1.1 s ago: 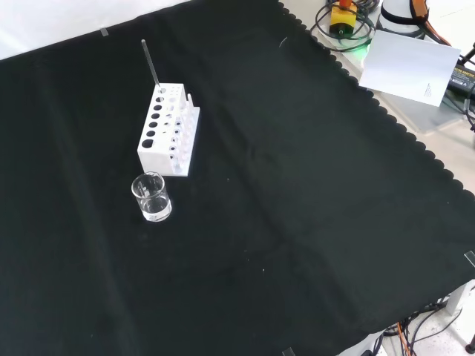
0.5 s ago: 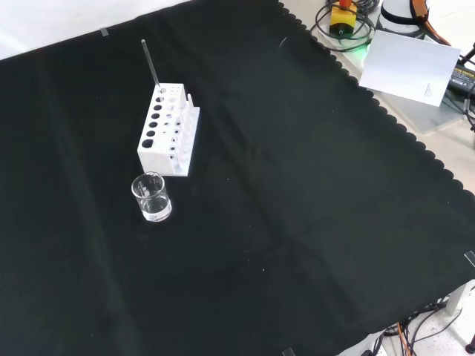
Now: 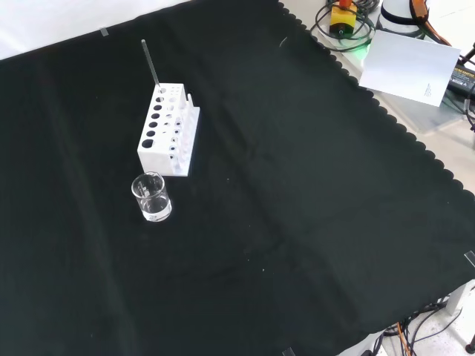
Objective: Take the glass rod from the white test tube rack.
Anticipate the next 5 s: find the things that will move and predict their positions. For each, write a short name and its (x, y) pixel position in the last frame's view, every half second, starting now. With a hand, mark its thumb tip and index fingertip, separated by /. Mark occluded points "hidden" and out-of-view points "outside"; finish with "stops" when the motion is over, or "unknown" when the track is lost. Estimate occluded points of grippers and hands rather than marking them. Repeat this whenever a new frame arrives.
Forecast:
white robot hand: outside outside outside outside outside outside outside outside (144, 8)/(110, 1) (143, 14)/(111, 6) (146, 21)/(116, 13)

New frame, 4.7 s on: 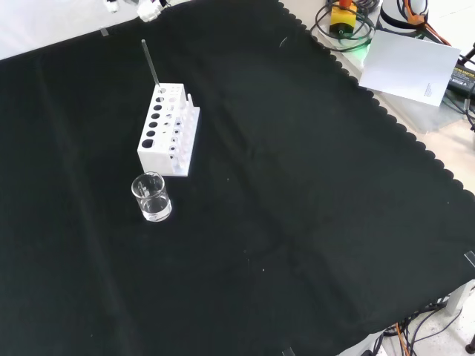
glass rod: (155, 75) (155, 75) (155, 75) (155, 75) (155, 75) (155, 75) (155, 75) (154, 69) (155, 50) (161, 29) (168, 18)
white robot hand: (145, 17)/(114, 9) (147, 24)/(118, 16) (149, 30)/(122, 24) (152, 37)/(126, 31) (155, 48)/(130, 43) (154, 55)/(137, 52) (151, 56)/(140, 53) (152, 51)/(141, 47) (159, 31)/(148, 23) (165, 13)/(154, 1) outside

